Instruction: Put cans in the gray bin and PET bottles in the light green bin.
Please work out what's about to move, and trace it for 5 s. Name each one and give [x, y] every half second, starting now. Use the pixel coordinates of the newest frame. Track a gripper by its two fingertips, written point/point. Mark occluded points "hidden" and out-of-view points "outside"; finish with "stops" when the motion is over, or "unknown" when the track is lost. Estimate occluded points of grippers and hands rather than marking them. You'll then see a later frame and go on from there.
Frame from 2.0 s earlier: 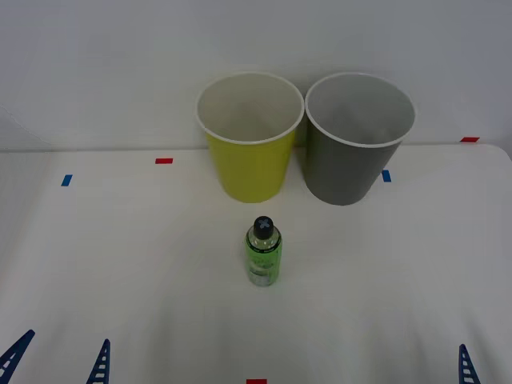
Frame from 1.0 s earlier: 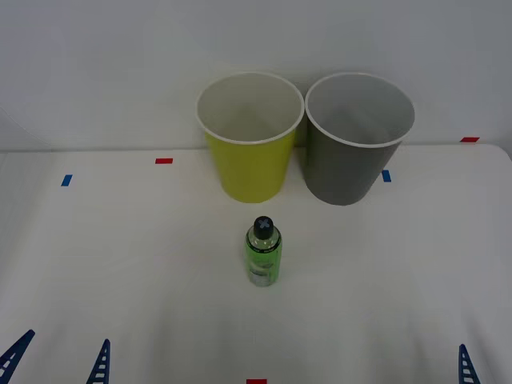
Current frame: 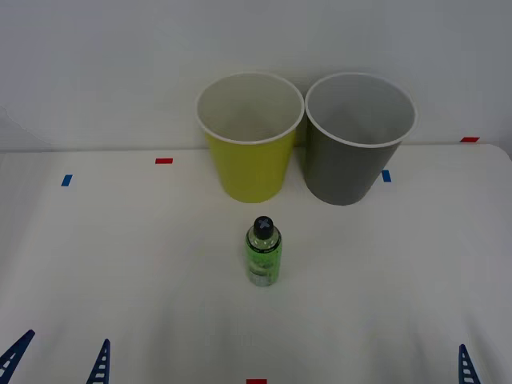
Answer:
robot's left gripper: [104, 343]/[34, 334] [104, 343]/[34, 334] [104, 343]/[34, 334] [104, 343]/[34, 334] [122, 339]/[57, 323] [189, 335]/[141, 296] [212, 318]/[169, 276] [225, 307]/[184, 266] [255, 292]/[215, 252] [273, 268]/[232, 230] [294, 264]/[251, 229]

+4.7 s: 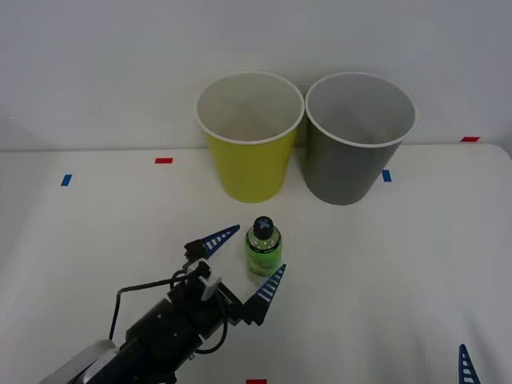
green PET bottle with black cap: [263, 252] [263, 252] [263, 252] [263, 250] [258, 235] [235, 214] [197, 182] [175, 86] [207, 56] [239, 30] [253, 40]
robot's left gripper: [281, 266]/[239, 229] [297, 261]/[254, 226] [290, 247]/[266, 228] [279, 239]/[271, 232] [277, 228]/[269, 221] [253, 209]/[243, 203] [212, 180]/[201, 175] [200, 75]/[187, 71] [230, 1]/outside outside [267, 0]/outside

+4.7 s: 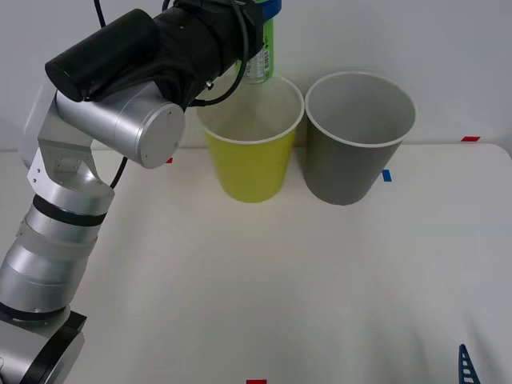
green PET bottle with black cap: [254, 18] [252, 59] [251, 99] [266, 131] [243, 149] [240, 146] [239, 148] [242, 153] [245, 154] [248, 154] [251, 153]
robot's left gripper: outside [263, 1]/outside [273, 1]/outside outside [246, 31]/[185, 17] [194, 138]/[136, 124] [184, 181]/[129, 171] [177, 247]/[126, 235] [180, 277]/[125, 260] [137, 320]/[76, 301] [97, 331]/[26, 322]

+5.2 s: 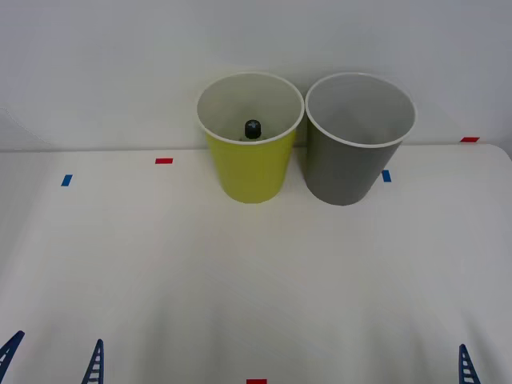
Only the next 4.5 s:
robot's left gripper: [97, 345]/[25, 336] [109, 354]/[38, 344] stops

